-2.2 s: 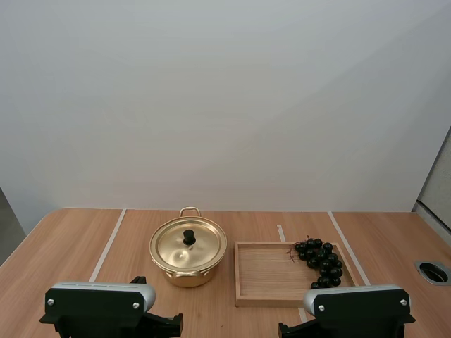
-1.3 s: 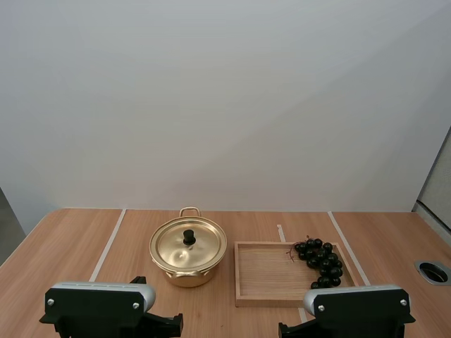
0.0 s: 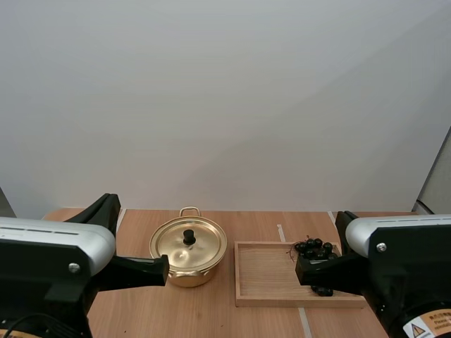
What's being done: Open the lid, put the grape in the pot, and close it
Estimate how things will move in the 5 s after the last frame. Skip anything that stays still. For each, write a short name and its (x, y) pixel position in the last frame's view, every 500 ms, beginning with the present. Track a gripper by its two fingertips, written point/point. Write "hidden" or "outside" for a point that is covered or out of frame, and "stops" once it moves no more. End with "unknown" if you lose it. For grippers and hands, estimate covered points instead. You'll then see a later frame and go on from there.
gold pot lid with black knob: (188, 244) (188, 244) (188, 244) (188, 244) (188, 244) (187, 227) (185, 185) (182, 176) (181, 171) (181, 171) (176, 146)
bunch of dark grapes: (321, 264) (321, 264) (321, 264) (321, 264) (321, 264) (321, 264) (321, 264) (321, 264) (321, 264) (320, 264) (318, 253)
robot's left gripper: (112, 204)/(112, 204) (100, 211)/(151, 221) (150, 206)/(184, 225) (186, 219)/(207, 238) (188, 229)/(208, 246) (195, 229)/(203, 236) (191, 176)/(200, 185) (185, 154)/(196, 164) (185, 154)/(196, 164) (185, 154)/(196, 164) (182, 147)/(194, 157)
robot's right gripper: (343, 219)/(343, 219) (314, 231)/(363, 229) (298, 255)/(344, 256) (294, 268)/(337, 272) (295, 266)/(338, 270) (299, 263)/(343, 265) (304, 263)/(345, 265) (320, 262)/(358, 266) (316, 253)/(351, 253) (311, 274)/(344, 274) (316, 271)/(336, 272)

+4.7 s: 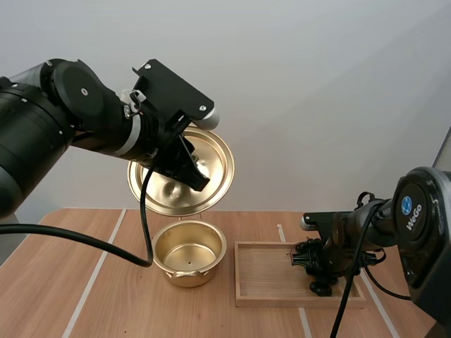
gold pot lid with black knob: (181, 171) (173, 130) (125, 58) (86, 0) (86, 3) (86, 5) (86, 10) (98, 43) (147, 142) (171, 195) (186, 232)
bunch of dark grapes: (320, 264) (317, 246) (252, 227) (199, 214) (198, 226) (197, 238) (197, 247) stops
robot's left gripper: (185, 154)/(196, 164) (174, 108)/(188, 119) outside/(134, 7) outside outside outside outside outside/(118, 16) (156, 131)/(169, 140) (186, 198)/(195, 205) (193, 221)/(201, 227)
robot's right gripper: (313, 273)/(341, 273) (311, 253)/(331, 254) (245, 225)/(262, 215) (195, 215)/(210, 202) (195, 244)/(209, 231) (187, 248)/(212, 229) (204, 221)/(205, 220) (244, 220)/(244, 220) (293, 244)/(293, 244) (302, 257)/(302, 257) (305, 257)/(305, 257)

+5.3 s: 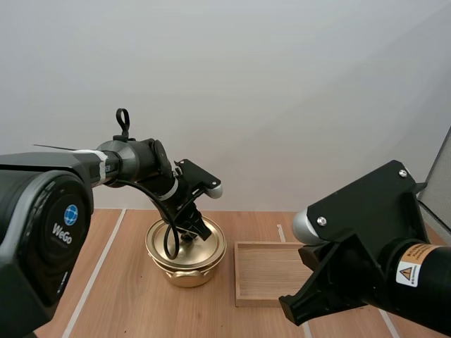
robot's left gripper: (192, 230)/(199, 236) (195, 232)/(202, 239) (191, 230)/(207, 244) (183, 189)/(207, 212) (176, 192)/(177, 193) (163, 217)/(163, 217) (121, 196)/(121, 196) (128, 219)/(128, 219) (136, 248)/(136, 248) (144, 280)/(144, 280) (143, 287)/(143, 287)
robot's right gripper: (305, 257)/(305, 257) (305, 257)/(305, 257) (305, 257)/(305, 257) (305, 257)/(305, 257) (305, 257)/(305, 257) (298, 272)/(298, 272) (332, 232)/(332, 232) (338, 227)/(338, 227) (323, 256)/(323, 256) (317, 290)/(317, 290) (316, 299)/(316, 299)

